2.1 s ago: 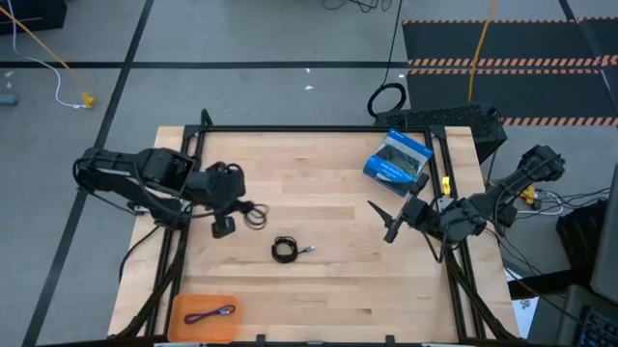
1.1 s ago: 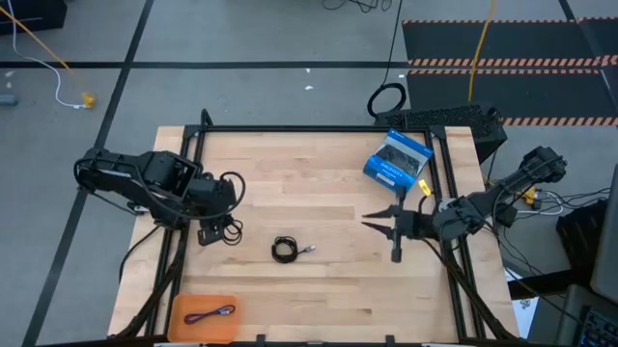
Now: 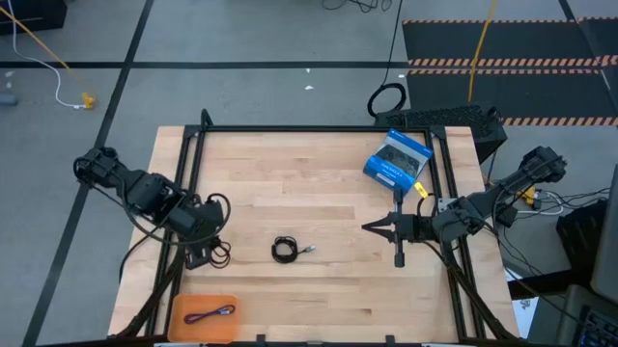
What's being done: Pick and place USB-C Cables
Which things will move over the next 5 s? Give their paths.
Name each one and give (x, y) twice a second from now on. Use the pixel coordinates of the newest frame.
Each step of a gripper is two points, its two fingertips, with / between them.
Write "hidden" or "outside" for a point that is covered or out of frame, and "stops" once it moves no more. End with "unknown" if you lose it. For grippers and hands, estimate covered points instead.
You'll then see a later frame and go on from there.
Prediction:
black bundled cable: (211, 250) (202, 275) (198, 316) (204, 323) (207, 327) (204, 328) stops
robot's left gripper: (210, 241)/(210, 244) (200, 267)/(201, 269) (199, 308)/(200, 311) (202, 315)/(202, 317) (210, 316)/(211, 318) (205, 317)/(206, 319) (203, 310)/(207, 314) (198, 305)/(208, 315) (207, 309)/(211, 315) (222, 296)/(223, 299) (224, 271)/(224, 271)

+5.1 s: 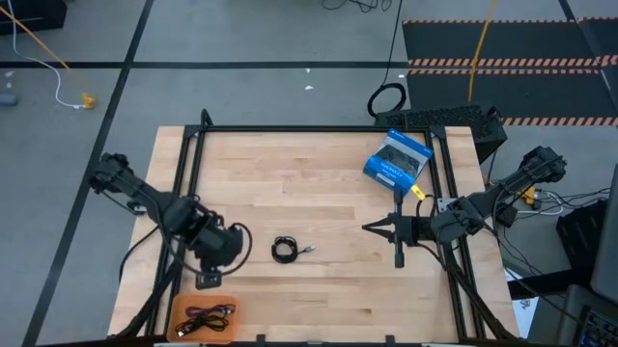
robot's left gripper: (222, 265)/(222, 265) (225, 235)/(225, 235) (215, 180)/(215, 180) (248, 190)/(248, 190) (254, 189)/(254, 190) (263, 188)/(263, 189) (273, 208)/(273, 208) (273, 228)/(273, 229) (279, 242)/(277, 249) (284, 253)/(281, 264) (284, 252)/(281, 269)

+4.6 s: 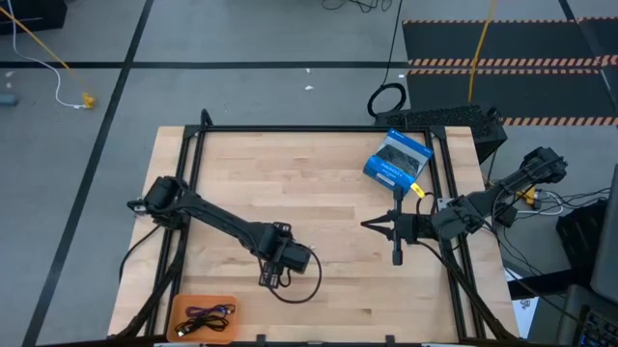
black coiled cable: (288, 250) (288, 250) (288, 250) (288, 250) (288, 251) (287, 250) (281, 245) (261, 235) (254, 232) (245, 235) (234, 252)
robot's left gripper: (282, 252)/(279, 265) (282, 251)/(278, 268) (283, 254)/(279, 268) (283, 258)/(279, 267) (283, 259)/(282, 262) (287, 259)/(286, 261) (281, 255)/(280, 258) (261, 246)/(260, 249) (249, 241)/(248, 245) (241, 238)/(240, 241) (233, 264)/(232, 268)

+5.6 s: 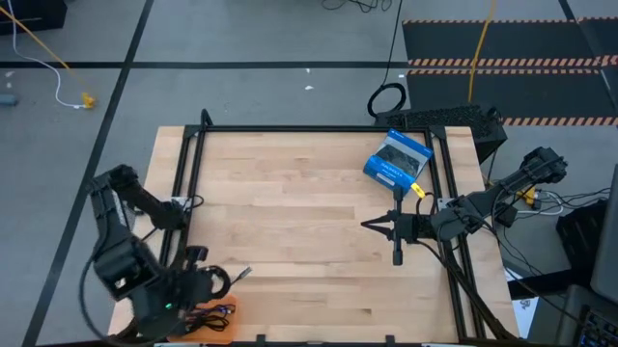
black coiled cable: (217, 283) (210, 306) (213, 310) stops
robot's left gripper: (212, 295)/(211, 299) (202, 320)/(201, 324) (206, 324)/(205, 329) (209, 334)/(208, 337) (201, 328)/(200, 331) (207, 324)/(206, 334) (213, 302)/(211, 314) (250, 243)/(250, 244) (269, 221)/(269, 221) (283, 209)/(283, 210) (285, 186)/(285, 186)
robot's right gripper: (361, 223)/(361, 223) (361, 223)/(361, 223) (361, 223)/(361, 222) (361, 222)/(361, 222) (361, 222)/(361, 222) (361, 222)/(361, 222) (361, 223)/(361, 222) (360, 219)/(360, 219) (357, 206)/(357, 206) (355, 208)/(355, 208) (359, 199)/(359, 199)

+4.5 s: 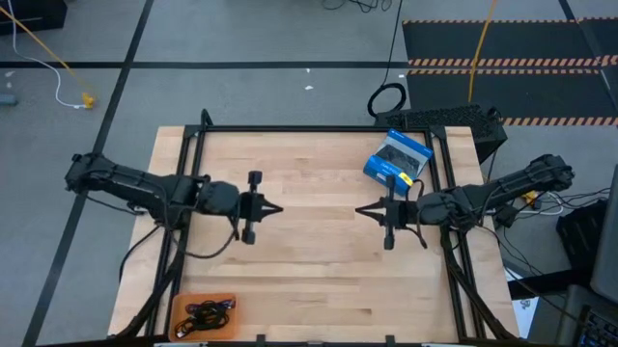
robot's left gripper: (283, 209)/(283, 210) (285, 186)/(285, 186) (279, 180)/(279, 180) (263, 178)/(263, 178) (261, 176)/(261, 176) (260, 177)/(260, 177) (259, 180)/(259, 182) (258, 191)/(258, 191) (257, 198)/(257, 198) (254, 201)/(254, 201) (252, 199)/(252, 199)
robot's right gripper: (355, 208)/(355, 208) (359, 199)/(359, 199) (368, 198)/(368, 198) (371, 197)/(371, 197) (371, 194)/(371, 193) (373, 192)/(373, 192) (375, 193)/(375, 193) (376, 196)/(376, 196) (376, 196)/(376, 196) (378, 195)/(378, 195) (386, 193)/(386, 193)

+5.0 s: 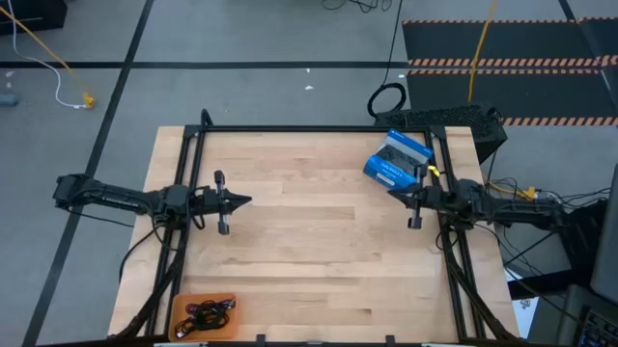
robot's left gripper: (252, 199)/(252, 199) (252, 199)/(252, 199) (243, 198)/(243, 198) (237, 199)/(237, 199) (240, 205)/(240, 205) stops

